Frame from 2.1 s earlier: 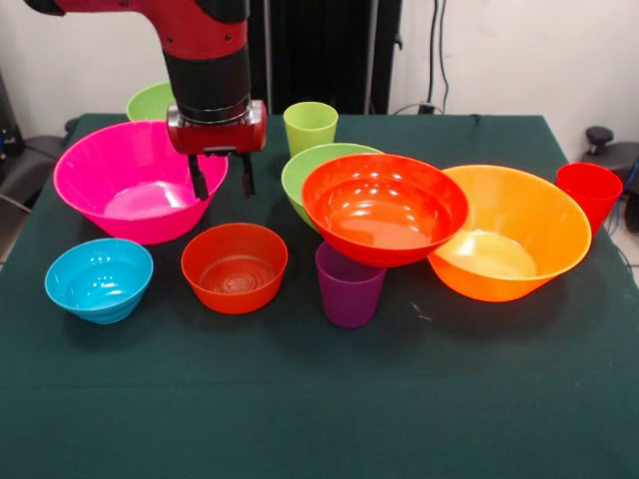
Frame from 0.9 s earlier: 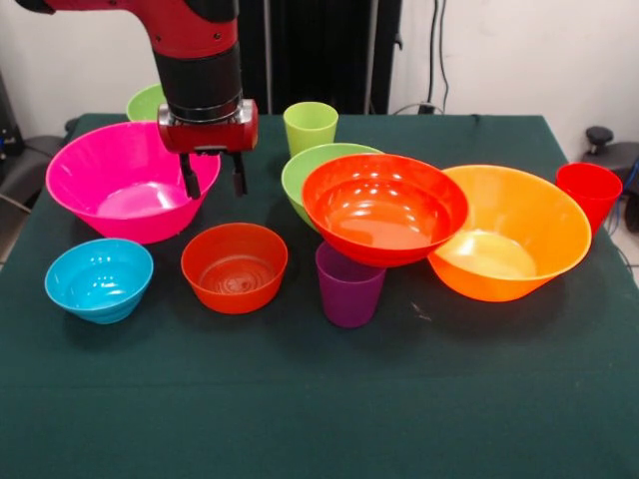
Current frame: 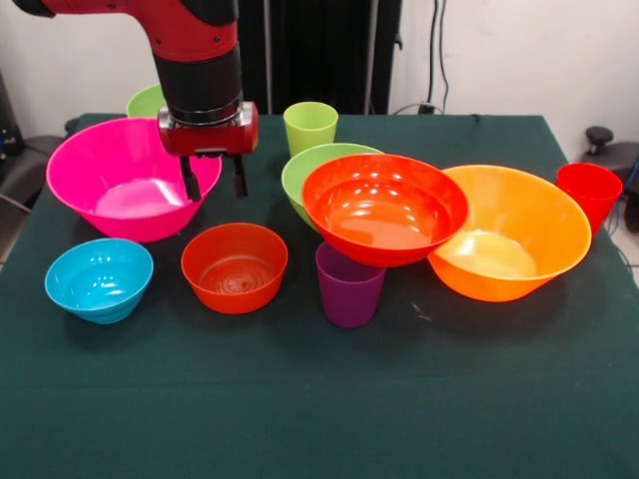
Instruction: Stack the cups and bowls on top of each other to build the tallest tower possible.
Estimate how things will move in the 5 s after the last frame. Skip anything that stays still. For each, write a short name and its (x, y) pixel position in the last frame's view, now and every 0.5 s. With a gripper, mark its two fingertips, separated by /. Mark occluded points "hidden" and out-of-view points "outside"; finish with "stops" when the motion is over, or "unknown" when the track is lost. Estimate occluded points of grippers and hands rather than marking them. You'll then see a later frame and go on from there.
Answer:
large pink bowl: (134, 180) (133, 176) (131, 173) (127, 178) (125, 182) (125, 182) (125, 182) (125, 182) (127, 182) (127, 180) (120, 176)
gripper: (241, 197)/(207, 198) (246, 200)/(212, 201) (245, 200)/(212, 202) (223, 186)/(188, 186) (191, 163)/(155, 161) (203, 168)/(168, 167) (222, 182)/(188, 182) (231, 190)/(199, 191) (233, 191)/(203, 192) (227, 193)/(197, 194) (210, 194)/(195, 195)

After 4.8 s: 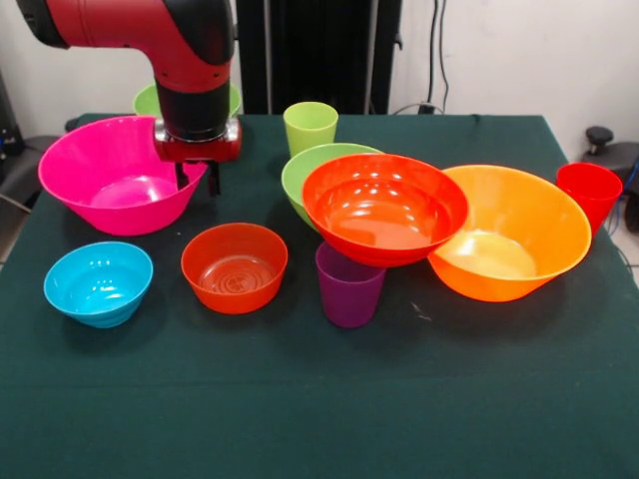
large pink bowl: (123, 176) (116, 176) (112, 176) (103, 174) (78, 165) (70, 141) (81, 124) (149, 94) (199, 74) (256, 59) (308, 50)
gripper: (220, 194)/(198, 195) (206, 194)/(192, 194) (203, 194)/(189, 194) (195, 194)/(181, 194) (155, 163)/(155, 163) (148, 133)/(148, 133) (165, 114)/(165, 114) (216, 88)/(216, 88) (279, 57)/(279, 57) (336, 34)/(336, 34) (396, 14)/(396, 14)

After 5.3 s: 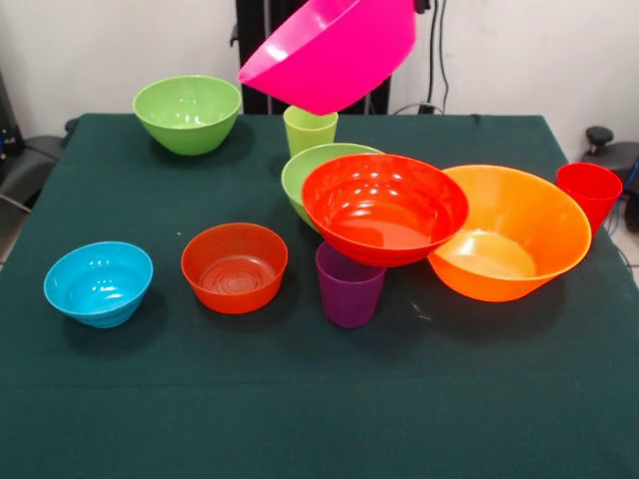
large pink bowl: (332, 46) (365, 45) (386, 49) (392, 45) (386, 38) (371, 46) (356, 58) (340, 66) (322, 63) (310, 61) (298, 64)
gripper: (418, 11)/(418, 11) (453, 10)/(453, 10) (474, 16)/(474, 16) (487, 12)/(487, 12) outside (470, 22)/(470, 22) (447, 54)/(447, 54) (427, 67)/(427, 67) (408, 67)/(408, 67) (394, 67)/(394, 67) (380, 77)/(380, 77)

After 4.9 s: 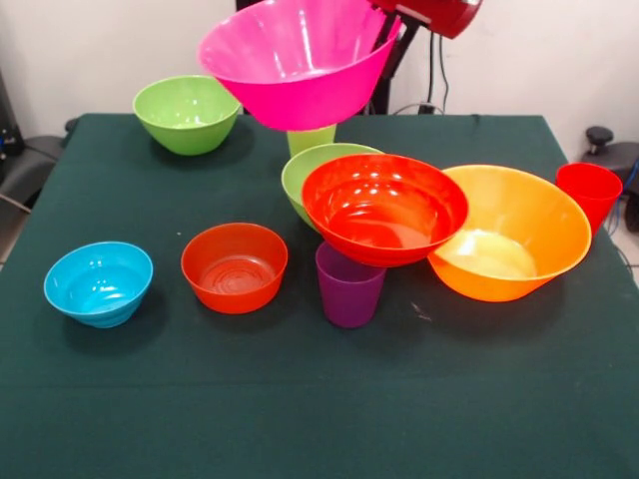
large pink bowl: (300, 62) (294, 74) (297, 85) (306, 87) (313, 90) (318, 107) (326, 117) (334, 119) (336, 117) (345, 120) (360, 126)
gripper: (383, 72)/(383, 72) (375, 89)/(375, 89) (377, 102)/(377, 102) (388, 104)/(388, 104) (394, 107)/(394, 107) (397, 122)/(397, 122) (404, 137)/(404, 137) (417, 136)/(417, 136) (417, 133)/(417, 133) (419, 139)/(419, 139) (432, 149)/(432, 149)

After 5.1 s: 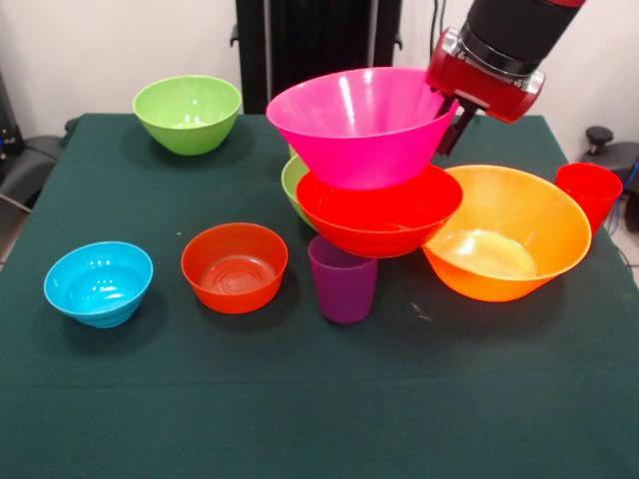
large pink bowl: (362, 128) (365, 137) (365, 145) (368, 157) (369, 171) (365, 173) (357, 178) (351, 183) (351, 183) (352, 184) (362, 184)
wide glossy red bowl: (379, 207) (365, 203) (361, 203) (362, 204) (363, 204) (361, 205) (355, 206) (349, 208) (349, 208) (350, 208) (360, 209)
gripper: (439, 151)/(439, 151) (441, 157)/(441, 157) (442, 165)/(442, 165) (447, 175)/(447, 175) (445, 198)/(445, 198) (446, 200)/(443, 199) (459, 217)/(425, 200) (455, 223)/(421, 206) (455, 223)/(421, 206) (454, 222)/(420, 205) (457, 209)/(421, 192)

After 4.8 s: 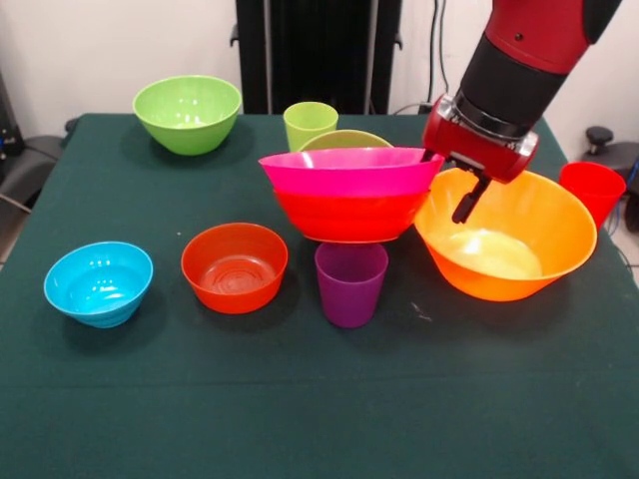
large pink bowl: (352, 184) (377, 184) stops
wide glossy red bowl: (351, 208) (373, 212) stops
large yellow-orange bowl: (505, 234) (525, 237) stops
gripper: (454, 219)/(419, 202) (464, 191)/(426, 173) (479, 165)/(438, 148) (485, 162)/(442, 145) (478, 147)/(435, 131) (415, 102)/(373, 85) (353, 99)/(312, 81) (290, 134)/(251, 116) (247, 197)/(208, 184) (238, 251)/(198, 241) (260, 267)/(221, 260)

